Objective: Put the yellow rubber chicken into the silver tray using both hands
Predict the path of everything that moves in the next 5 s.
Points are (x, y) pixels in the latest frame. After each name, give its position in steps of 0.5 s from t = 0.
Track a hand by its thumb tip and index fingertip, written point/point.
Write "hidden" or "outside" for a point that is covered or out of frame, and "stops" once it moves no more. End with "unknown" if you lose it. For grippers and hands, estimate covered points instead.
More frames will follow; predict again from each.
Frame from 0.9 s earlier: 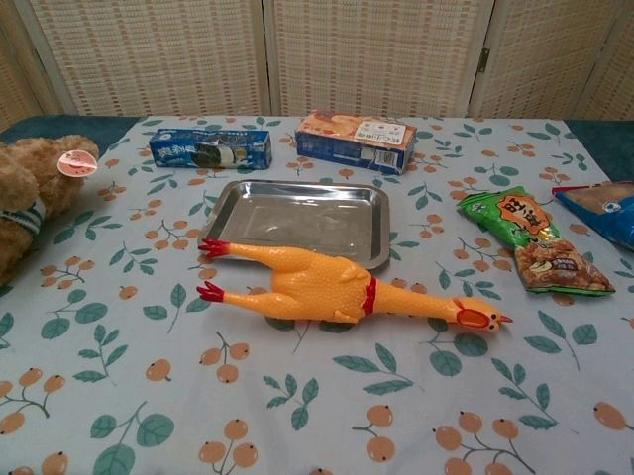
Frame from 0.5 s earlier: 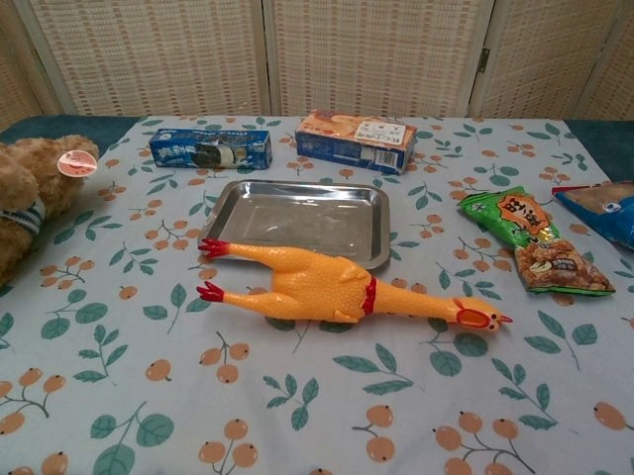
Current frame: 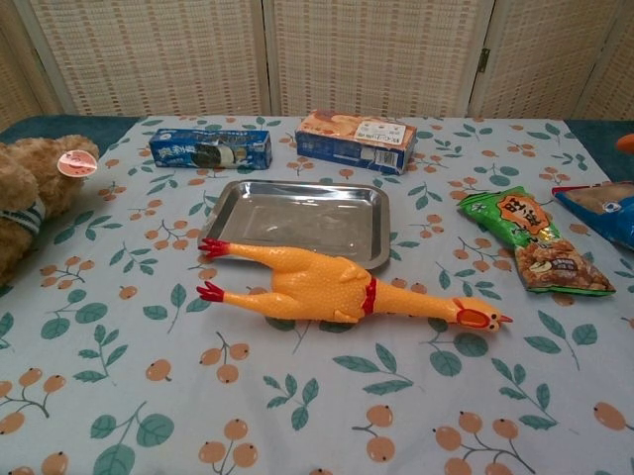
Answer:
yellow rubber chicken: (339, 291) (339, 291) (339, 291) (333, 282) (315, 214) (286, 196) (256, 203) (229, 200) (214, 202) (209, 184) (206, 174)
left robot hand: outside outside outside outside outside (80, 261)/(148, 154) (140, 238)/(196, 135) (174, 243)/(225, 146) (189, 242)/(235, 149) (194, 208)/(221, 145) (194, 192)/(211, 139)
right robot hand: (632, 233)/(617, 145) (481, 317)/(449, 249) (425, 330)/(408, 284) (402, 310)/(401, 282) (398, 242)/(403, 214) (379, 221)/(383, 192) (344, 226)/(347, 196) (317, 220)/(319, 188) (300, 206)/(301, 176) (296, 195)/(300, 164) (303, 187)/(306, 157)

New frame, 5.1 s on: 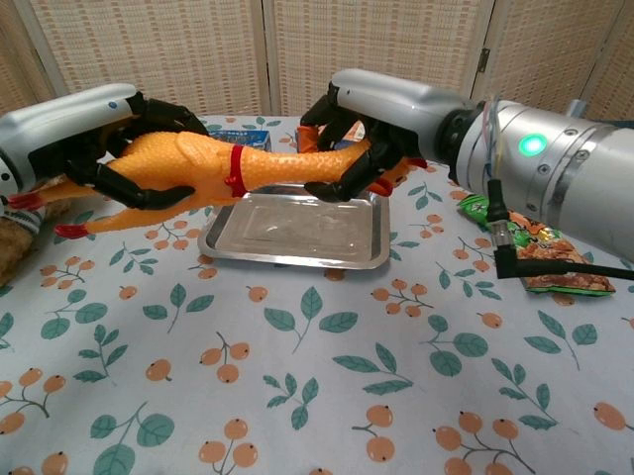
yellow rubber chicken: (206, 173) (214, 199) (215, 189) (217, 177) (223, 190) (235, 202) (275, 178) (314, 174) (315, 191) (319, 217) (318, 228)
silver tray: (297, 224) (297, 224) (297, 224) (297, 224) (297, 224) (297, 224) (297, 224) (297, 224) (289, 225) (276, 228) (276, 228)
left robot hand: (193, 190)/(209, 138) (187, 235)/(224, 154) (184, 214)/(205, 148) (187, 194)/(200, 137) (192, 208)/(202, 147) (182, 233)/(221, 156) (126, 202)/(163, 124) (43, 173)/(70, 90) (9, 183)/(37, 100) (4, 187)/(25, 104) (0, 186)/(13, 100)
right robot hand: (305, 186)/(307, 156) (315, 178)/(318, 151) (319, 171)/(322, 144) (323, 166)/(327, 139) (328, 171)/(331, 143) (333, 173)/(336, 145) (370, 156)/(373, 131) (401, 163)/(407, 141) (391, 197)/(390, 161) (409, 222)/(387, 148) (441, 218)/(411, 120)

